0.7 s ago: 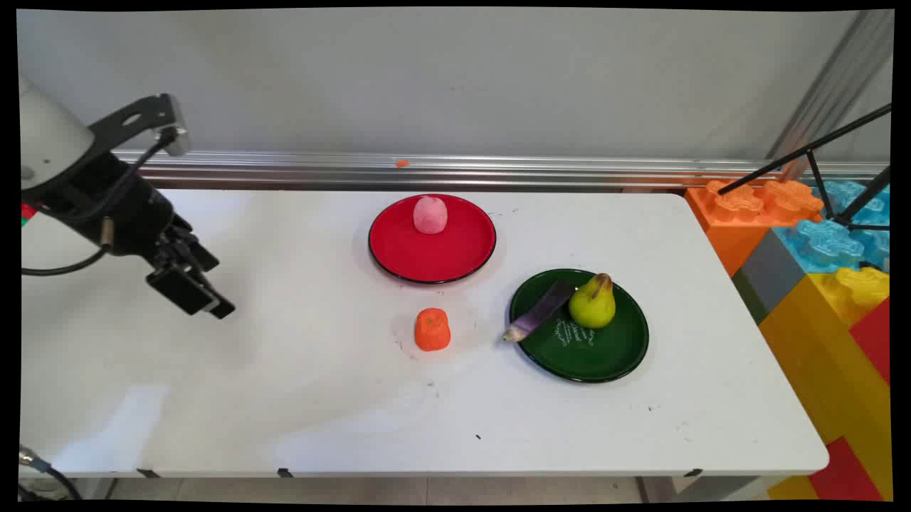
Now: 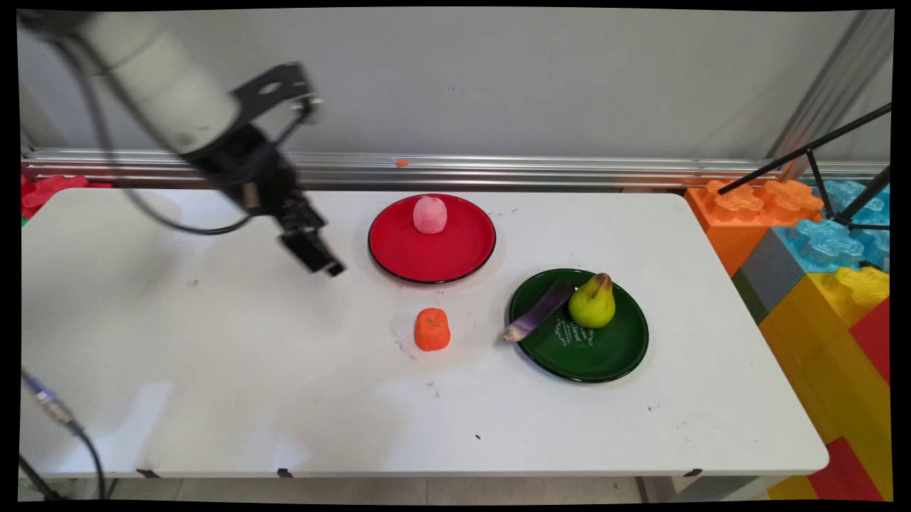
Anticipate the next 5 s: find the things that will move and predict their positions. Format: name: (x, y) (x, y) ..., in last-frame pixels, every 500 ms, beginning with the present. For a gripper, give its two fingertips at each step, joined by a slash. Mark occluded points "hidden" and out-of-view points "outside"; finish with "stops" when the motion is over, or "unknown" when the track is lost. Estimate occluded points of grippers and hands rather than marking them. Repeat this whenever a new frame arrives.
purple eggplant: (541, 310) (541, 310) (541, 310) (541, 310) (542, 311) (546, 314) (549, 317) (553, 305) (559, 277) (566, 249) (558, 259)
green pear: (592, 303) (592, 303) (592, 303) (592, 303) (595, 304) (601, 306) (607, 309) stops
black robot gripper: (337, 272)/(322, 226) (431, 273)/(426, 244) (525, 274)/(531, 262) (562, 298)/(555, 278) (581, 313)/(566, 290) (573, 318)/(559, 298) (566, 322)/(552, 306) (565, 311)/(551, 298) (570, 284)/(557, 271) (576, 259)/(565, 245) (573, 275)/(565, 256)

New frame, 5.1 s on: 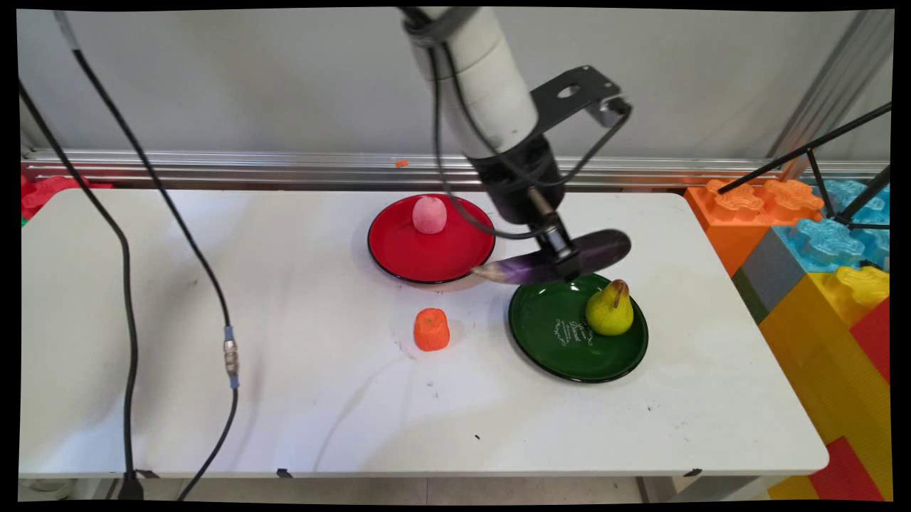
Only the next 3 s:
purple eggplant: (557, 260) (506, 298) (455, 335) (405, 371) (381, 376) (366, 372) (362, 368)
black robot gripper: (572, 277)/(565, 257) (508, 318)/(505, 295) (452, 355)/(453, 332) (400, 389)/(405, 366) (375, 394)/(382, 370) (361, 390)/(372, 363) (357, 388)/(373, 357)

